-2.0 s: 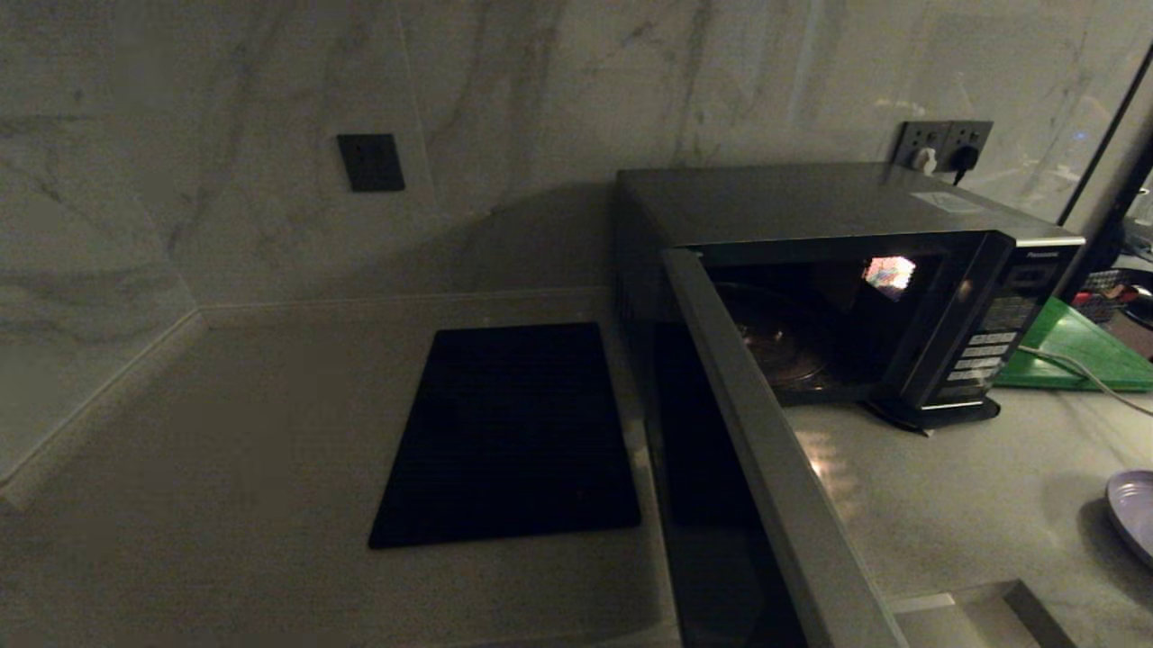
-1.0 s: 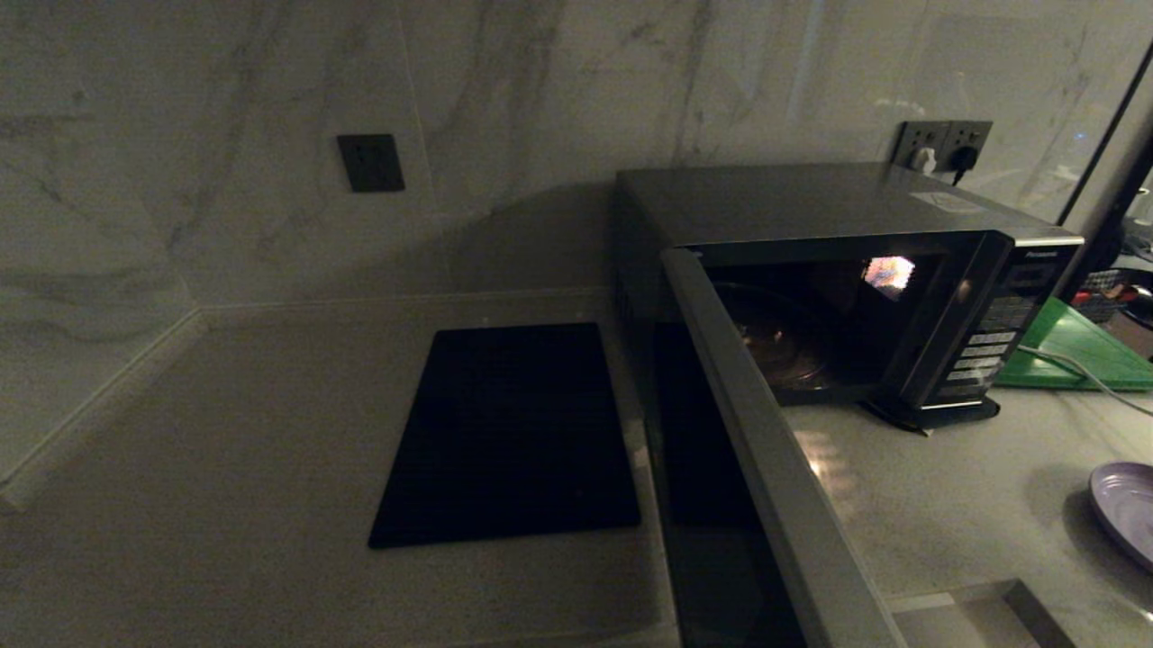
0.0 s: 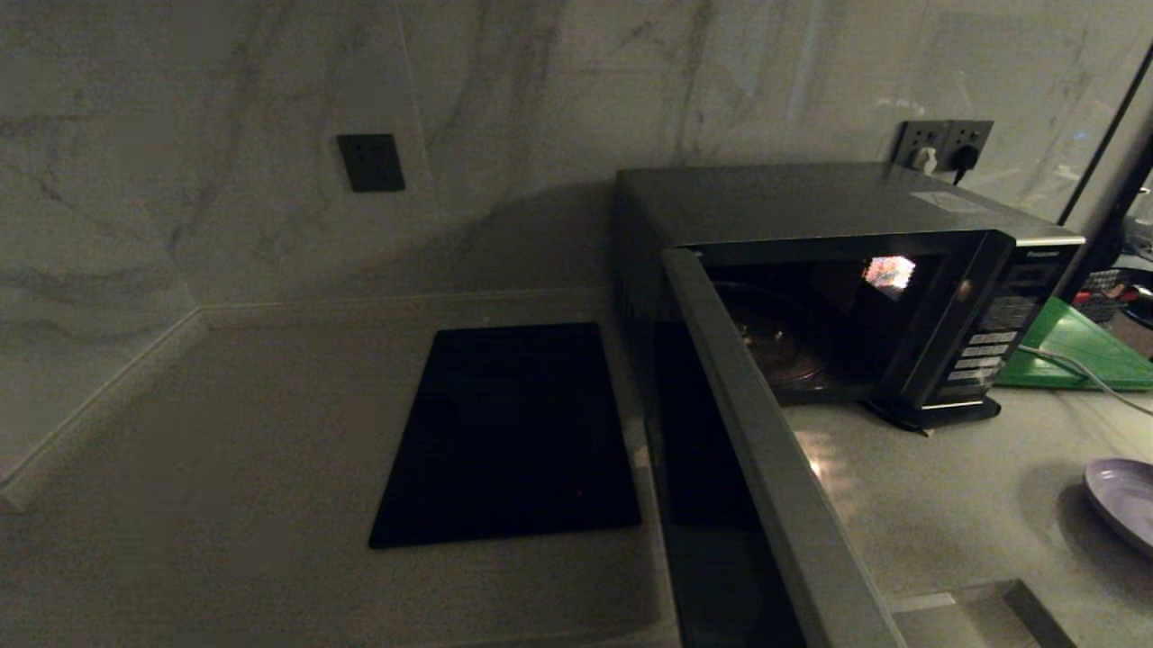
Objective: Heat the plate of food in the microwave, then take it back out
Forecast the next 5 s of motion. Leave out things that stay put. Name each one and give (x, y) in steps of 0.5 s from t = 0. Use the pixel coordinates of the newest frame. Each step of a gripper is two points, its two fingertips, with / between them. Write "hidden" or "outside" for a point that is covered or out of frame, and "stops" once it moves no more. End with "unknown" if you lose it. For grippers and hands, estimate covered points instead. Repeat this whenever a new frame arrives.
purple plate: (1139, 509) (1135, 499) (1132, 483) (1101, 455) (1019, 431) (925, 421) (852, 386) (811, 344) (786, 340) (777, 328) (772, 325)
french fry: hidden (1149, 510) (1149, 487) (1125, 479) (1036, 454) (943, 444) (869, 409) (819, 363) (785, 357) (778, 344) (775, 341)
french fry: hidden hidden (1151, 463) (1125, 446) (1032, 417) (933, 399) (861, 369) (831, 333) (794, 327) (787, 316) (784, 311)
french fry: hidden hidden hidden (1146, 465) (1070, 446) (973, 428) (895, 396) (849, 356) (812, 349) (805, 337) (801, 333)
french fry: hidden hidden hidden hidden (1123, 439) (1025, 421) (942, 386) (885, 351) (843, 346) (833, 335) (828, 332)
robot's right gripper: outside outside outside outside (1123, 469)/(1130, 474) (1028, 453)/(1035, 458) (949, 413)/(955, 418) (882, 372)/(887, 377) (845, 363)/(849, 367) (839, 351)/(843, 355) (838, 351)/(842, 355)

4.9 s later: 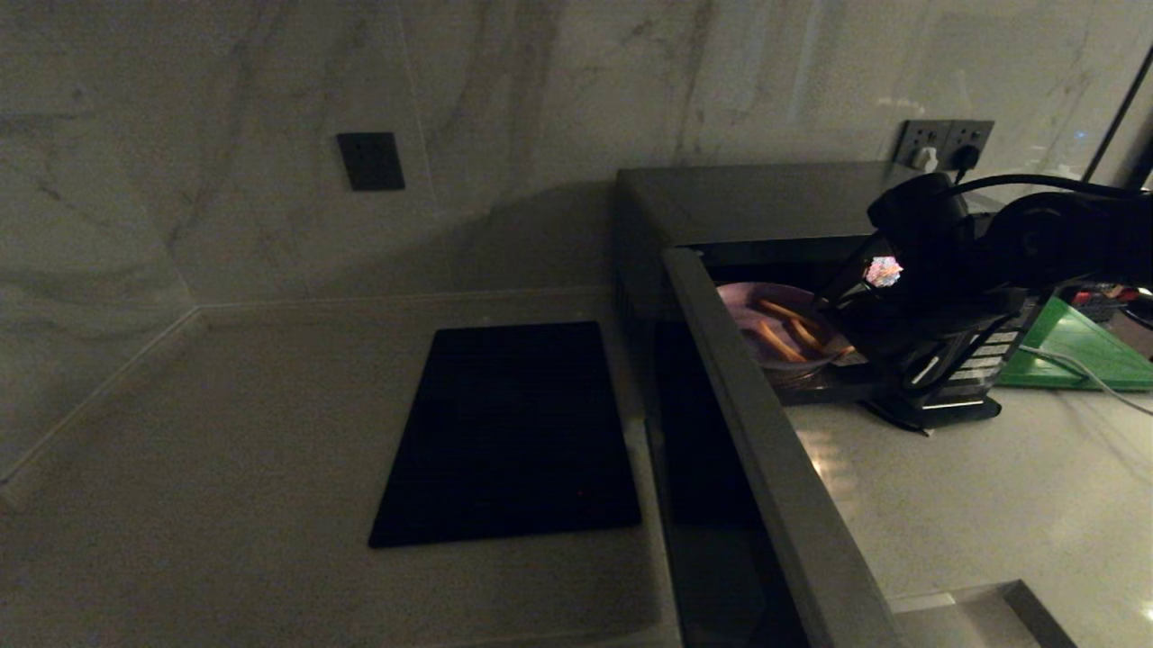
purple plate: (775, 326) (766, 323) (760, 328) (753, 334) stops
french fry: (776, 342) (770, 339) (764, 344) (758, 350) (757, 356) (761, 360) (777, 367) (816, 380) stops
french fry: (786, 313) (779, 309) (771, 316) (763, 323) stops
french fry: (804, 335) (795, 331) (787, 336) (779, 344) (775, 350) stops
french fry: (831, 333) (821, 331) (811, 336) (800, 344) (792, 350) stops
robot's right gripper: (838, 351)/(842, 355) (830, 349)/(834, 353) (818, 356)/(822, 360) (812, 358)/(815, 361) (803, 362)/(806, 366) (807, 368)/(811, 371) (813, 362)/(817, 366) (800, 345)/(831, 378) (801, 330)/(842, 375) (835, 334)/(888, 385) (890, 353)/(960, 407)

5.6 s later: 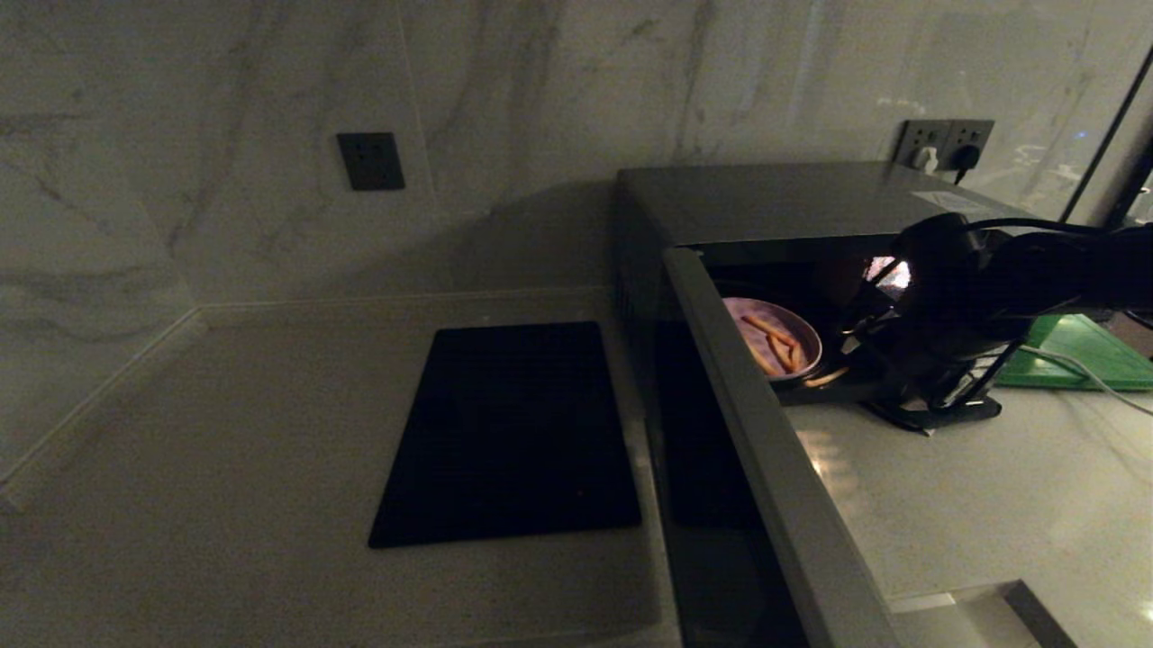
french fry: (825, 378) (825, 378) (825, 378) (825, 378) (824, 378) (823, 378) (833, 389) (846, 420) stops
robot's right gripper: (858, 349)/(915, 401) (845, 353)/(897, 404) (844, 350)/(895, 399) (841, 355)/(892, 403) (837, 366)/(889, 413) (834, 368)/(886, 416) (843, 378)/(876, 408) (859, 391)/(861, 393) (861, 395)/(863, 396) (884, 390)/(886, 391) (998, 357)/(1000, 358)

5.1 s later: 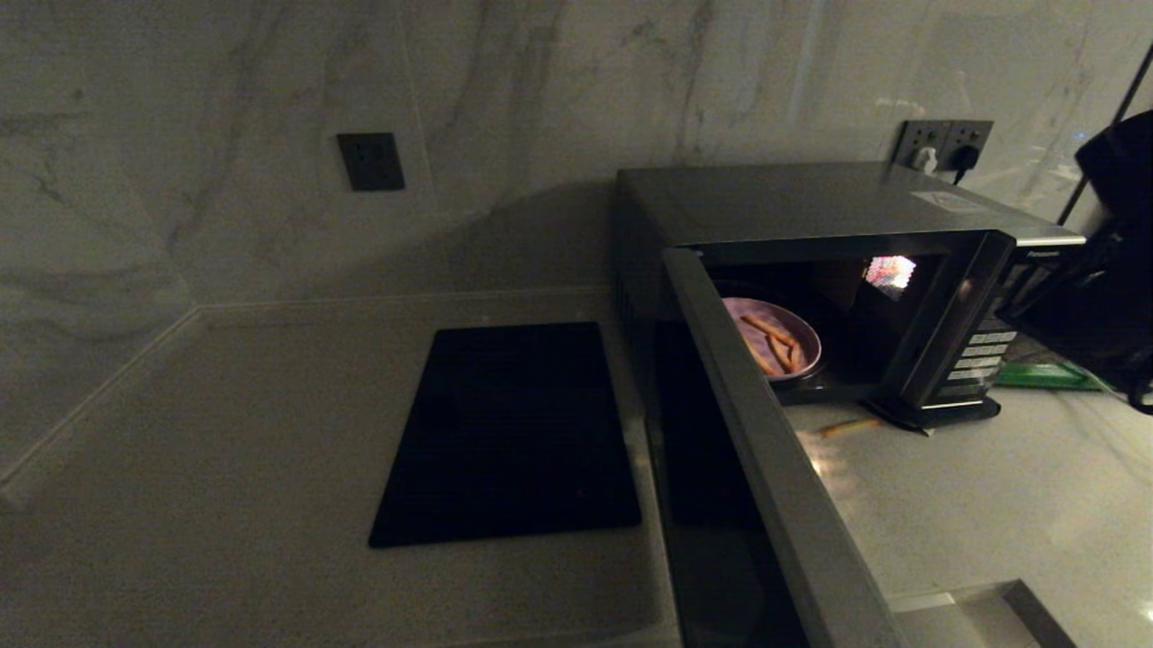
robot's right gripper: (1020, 354)/(1023, 355) (1121, 340)/(1124, 341) (1117, 361)/(1121, 362) (1027, 358)/(1031, 360) (929, 342)/(970, 366) (897, 358)/(957, 406) (889, 397)/(955, 452) (881, 415)/(946, 470) (861, 404)/(917, 458) (855, 416)/(911, 467) (852, 413)/(907, 463)

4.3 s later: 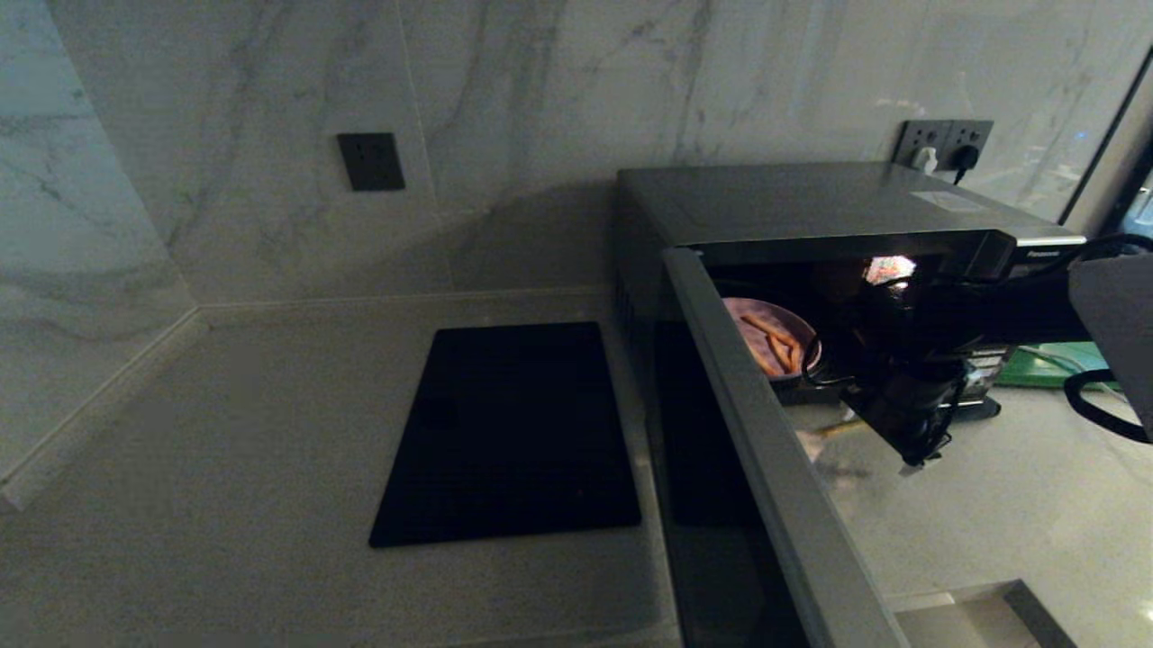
french fry: (848, 427) (848, 427) (848, 427) (849, 427) (855, 433) (876, 454) stops
robot's right gripper: (857, 414)/(913, 467) (853, 414)/(910, 465) (850, 415)/(906, 464) (856, 424)/(917, 470) (863, 435)/(928, 480) (885, 451)/(958, 498) (878, 421)/(946, 468) (862, 418)/(922, 467) (857, 422)/(912, 477) (866, 428)/(919, 483) (865, 432)/(915, 487)

